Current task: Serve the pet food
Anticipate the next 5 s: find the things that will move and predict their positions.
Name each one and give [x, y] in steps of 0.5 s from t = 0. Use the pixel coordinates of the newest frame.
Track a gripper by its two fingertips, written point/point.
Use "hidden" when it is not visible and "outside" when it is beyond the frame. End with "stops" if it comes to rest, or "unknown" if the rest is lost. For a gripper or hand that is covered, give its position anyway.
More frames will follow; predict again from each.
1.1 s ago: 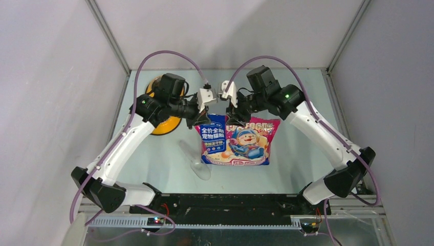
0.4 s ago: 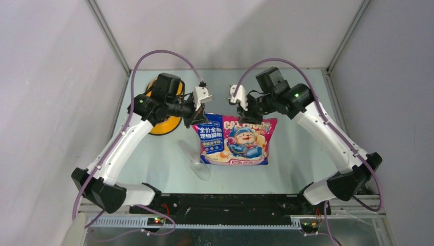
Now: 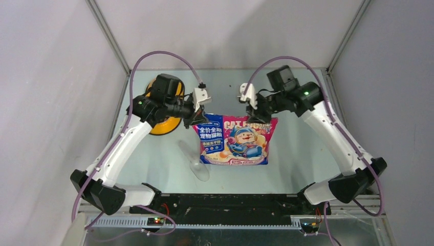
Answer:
robot's left gripper: [209, 121]/[209, 121] [207, 121]/[207, 121] [204, 119]/[206, 125] [232, 112]/[233, 126] [238, 120]/[238, 121] [230, 121]/[230, 121] [221, 122]/[221, 122] [200, 122]/[200, 122] [193, 124]/[193, 124] [198, 111]/[203, 126] [210, 120]/[211, 121]
robot's right gripper: [247, 121]/[247, 119] [265, 121]/[266, 118] [270, 119]/[270, 119] [258, 121]/[261, 110] [250, 121]/[251, 120] [252, 120]/[252, 120] [250, 120]/[250, 120] [253, 119]/[253, 119] [255, 119]/[255, 119] [244, 125]/[245, 114] [229, 121]/[229, 119]

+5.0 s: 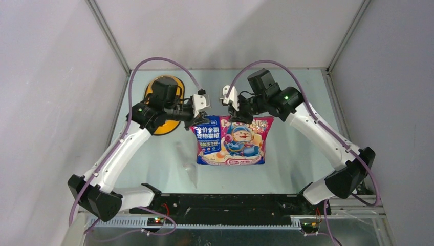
robot's left gripper: [210, 120]/[210, 120] [209, 120]/[209, 120] [209, 119]/[209, 119] [208, 120]/[208, 120] [207, 120]/[207, 120] [232, 111]/[232, 122] [247, 121]/[247, 121] [236, 121]/[236, 121] [214, 121]/[214, 121] [201, 121]/[201, 121] [191, 121]/[191, 121]
robot's right gripper: [229, 120]/[229, 119] [234, 118]/[234, 118] [250, 117]/[250, 117] [262, 117]/[262, 117] stops

